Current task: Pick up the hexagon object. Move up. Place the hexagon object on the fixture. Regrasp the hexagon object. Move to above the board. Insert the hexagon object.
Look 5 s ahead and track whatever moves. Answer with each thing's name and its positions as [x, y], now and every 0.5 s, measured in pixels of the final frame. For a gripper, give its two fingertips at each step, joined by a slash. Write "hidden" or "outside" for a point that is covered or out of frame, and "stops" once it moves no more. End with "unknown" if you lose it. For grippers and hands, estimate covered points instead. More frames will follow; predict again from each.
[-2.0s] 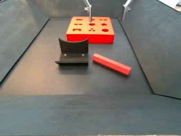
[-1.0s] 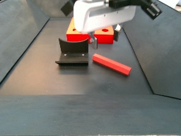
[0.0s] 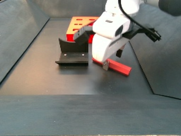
red hexagonal peg: [112, 64] [113, 63] [114, 62] [115, 58] [115, 54] [116, 48] [118, 38] [120, 28] [117, 15] [104, 11] [94, 9]
gripper: [106, 68]/[117, 57] [107, 70]/[117, 60] [111, 66]/[116, 61] [111, 67]/[116, 62] [110, 61]/[115, 57] [111, 53]/[116, 49] [113, 44]/[118, 39] [115, 32]/[121, 28] [111, 20]/[118, 17] [98, 15]/[107, 14] [88, 12]/[98, 12]

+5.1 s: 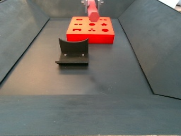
red hexagonal peg: [92, 9] [84, 9] [77, 11] [73, 16] [74, 29] [73, 38] [73, 43] stops
gripper: [86, 12]/[96, 12] [78, 13]/[88, 14] [71, 13]/[82, 13] [67, 12]/[78, 12] [68, 29]/[78, 29] [68, 44]/[77, 43] [65, 45]/[81, 45] [60, 36]/[82, 36] [58, 20]/[81, 20] outside outside

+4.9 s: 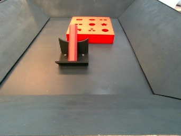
red hexagonal peg: [73, 43] [73, 43] [73, 43] [73, 43] [73, 43] [73, 43] [73, 43] [73, 43] [73, 41] [71, 31] [77, 19]
gripper: outside outside outside outside outside outside [62, 14]/[84, 12] [63, 30]/[84, 28] [69, 36]/[78, 35] [64, 22]/[74, 22] [59, 2]/[71, 2]

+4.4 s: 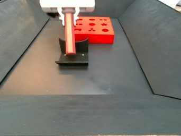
red hexagonal peg: [70, 33] [76, 22] [82, 10] [87, 1] [94, 0] [100, 0] [106, 0] [108, 1] [105, 4] [105, 9] [106, 12]
gripper: [65, 26]/[75, 26] [60, 7]/[71, 7] outside outside outside outside outside outside outside outside [103, 2]/[111, 4]

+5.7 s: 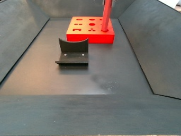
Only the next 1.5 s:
red hexagonal peg: [107, 14] [109, 16] [110, 19] [109, 24]
gripper: [104, 4]/[112, 6] [106, 6]/[114, 8] [107, 10]/[114, 12] [106, 16]/[113, 18]

